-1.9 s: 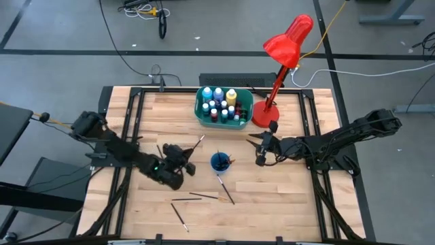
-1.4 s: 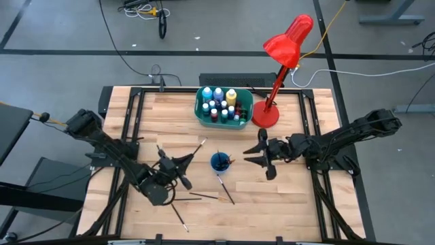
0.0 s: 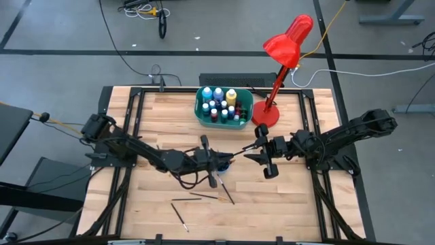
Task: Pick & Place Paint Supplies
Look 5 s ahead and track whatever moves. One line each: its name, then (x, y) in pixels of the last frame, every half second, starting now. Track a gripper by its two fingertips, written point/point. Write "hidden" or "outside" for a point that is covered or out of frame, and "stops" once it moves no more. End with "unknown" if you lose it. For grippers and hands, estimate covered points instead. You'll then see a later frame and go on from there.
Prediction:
black paintbrush with white bristles: (240, 152) (239, 155) (238, 156) (235, 158) (230, 159) (226, 161) (222, 162) (221, 162) (221, 162) (221, 161) (222, 158)
robot's left gripper: (233, 155)/(233, 156) (233, 156)/(233, 156) (233, 156)/(234, 158) (227, 153)/(230, 160) (210, 158)/(212, 166) (199, 156)/(201, 163) (203, 152)/(204, 160) (204, 154)/(204, 162) (202, 163)/(202, 170) (169, 167)/(168, 174) (170, 170)/(167, 175)
robot's right gripper: (244, 155)/(243, 149) (245, 156)/(243, 151) (243, 154)/(242, 153) (240, 156)/(240, 155) (237, 156)/(237, 156) (226, 155)/(226, 155) (217, 160)/(217, 159) (216, 159)/(216, 158) (214, 162)/(214, 155) (216, 182)/(214, 175) (218, 189)/(216, 182)

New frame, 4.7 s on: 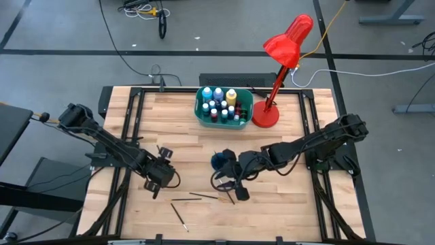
small dark paintbrush: (161, 155) (161, 155) hidden hidden hidden (218, 165) (226, 163) (224, 163) stops
robot's left gripper: (169, 168)/(166, 174) (169, 170)/(167, 176) (169, 173)/(168, 175) (187, 168)/(187, 168) (216, 163)/(216, 163) (230, 172)/(229, 173) (236, 162)/(236, 164) (233, 161)/(233, 164) (222, 181)/(221, 186) (196, 220)/(193, 225) (183, 222)/(180, 226)
robot's right gripper: (217, 186)/(215, 179) (218, 189)/(216, 182) (218, 189)/(216, 182) (218, 190)/(216, 182) (237, 182)/(235, 175) (239, 178)/(238, 172) (239, 178)/(239, 172) (240, 178)/(240, 172) (240, 178)/(240, 172) (240, 178)/(240, 172) (236, 179)/(235, 173)

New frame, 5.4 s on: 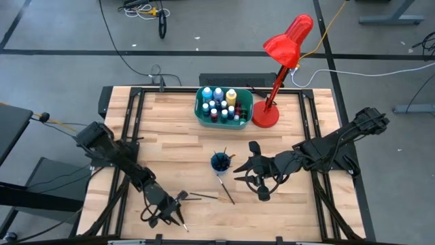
black paintbrush with silver ferrule: (180, 218) (180, 218) (181, 217) (186, 216) (190, 214) (194, 213) (193, 212) (192, 212) (190, 212) (194, 208) (198, 206)
thin black paintbrush: (184, 199) (184, 199) (184, 199) (187, 196) (190, 192) (192, 188) stops
black paintbrush with gold ferrule: (208, 197) (208, 197) (208, 197) (208, 195) (209, 193) (209, 191) (210, 189) stops
robot's left gripper: (184, 222)/(180, 225) (186, 223)/(182, 226) (187, 220)/(184, 223) (189, 218)/(187, 219) (200, 214)/(198, 217) (204, 218)/(203, 219) (207, 216)/(207, 216) (201, 216)/(200, 219) (199, 212)/(198, 214) (205, 211)/(205, 211) (208, 209)/(208, 209)

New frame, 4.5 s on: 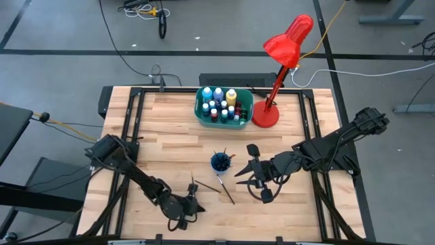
black paintbrush with white bristles: (222, 157) (222, 157) (221, 157) (220, 156) (231, 153) (248, 152) stops
small dark paintbrush: (222, 162) (222, 162) (220, 162) (220, 160) (230, 156) (244, 155) stops
black paintbrush with silver ferrule: (194, 208) (198, 206) (201, 201) (204, 192) stops
thin black paintbrush: (194, 188) (194, 188) (193, 188) (193, 189) hidden (182, 206) (179, 226) (175, 238) stops
black paintbrush with gold ferrule: (211, 188) (211, 188) (211, 188) (211, 188) (213, 184) (215, 175) (208, 175) stops
long paintbrush with silver ferrule: (226, 189) (226, 189) (226, 189) (226, 189) (236, 180) (257, 161) stops
blue cup holding brushes: (220, 163) (220, 163) (219, 162) (218, 160) (222, 157) (229, 157) stops
robot's left gripper: (205, 211)/(205, 211) (208, 209)/(208, 209) (207, 210)/(207, 211) (208, 191)/(207, 198) (208, 186)/(207, 191) (209, 185)/(209, 185) (214, 179)/(214, 179) (215, 168)/(215, 173) (215, 168)/(215, 172) (216, 165)/(216, 169) (211, 158)/(212, 163)
robot's right gripper: (236, 183)/(235, 177) (234, 185)/(232, 179) (224, 200)/(222, 195) (221, 199)/(220, 194) (216, 176)/(216, 170) (231, 170)/(231, 165) (239, 167)/(240, 162) (245, 165)/(247, 160) (244, 166)/(245, 162) (244, 166)/(245, 162) (261, 156)/(263, 152)

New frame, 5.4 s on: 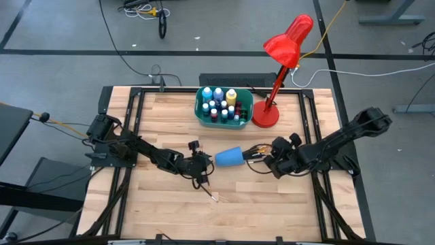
robot's right gripper: (271, 145)/(274, 142) (268, 146)/(269, 144) (265, 147)/(265, 147) (272, 142)/(272, 142) (268, 142)/(268, 142) (261, 143)/(261, 143) (250, 145)/(250, 145) (269, 145)/(269, 145) (272, 151)/(272, 151) (252, 152)/(252, 152) (260, 149)/(260, 149)

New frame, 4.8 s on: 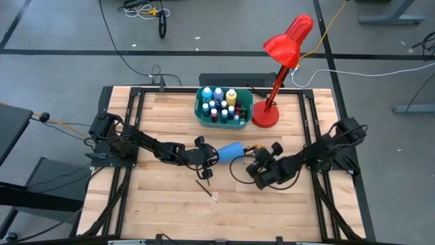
black paintbrush with white bristles: (247, 149) (247, 150) (245, 149) (245, 150) (244, 150) (243, 157) (243, 158) (243, 157) (242, 158) (241, 162) (241, 163)
small dark paintbrush: (245, 151) (245, 152) (244, 151) (245, 152) (243, 152) (242, 158) (242, 158) (242, 158) (241, 158) (241, 162) (241, 164)
long paintbrush with silver ferrule: (260, 161) (260, 161) (260, 161) (260, 161) (260, 161) hidden hidden hidden (276, 193) stops
robot's right gripper: (254, 151)/(254, 151) (271, 144)/(271, 144) (255, 146)/(255, 146) (265, 145)/(265, 145) (264, 145)/(264, 145) (249, 153)/(249, 153) (260, 148)/(260, 148) (265, 164)/(265, 164) (245, 167)/(247, 163) (240, 167)/(245, 160) (237, 164)/(241, 160)

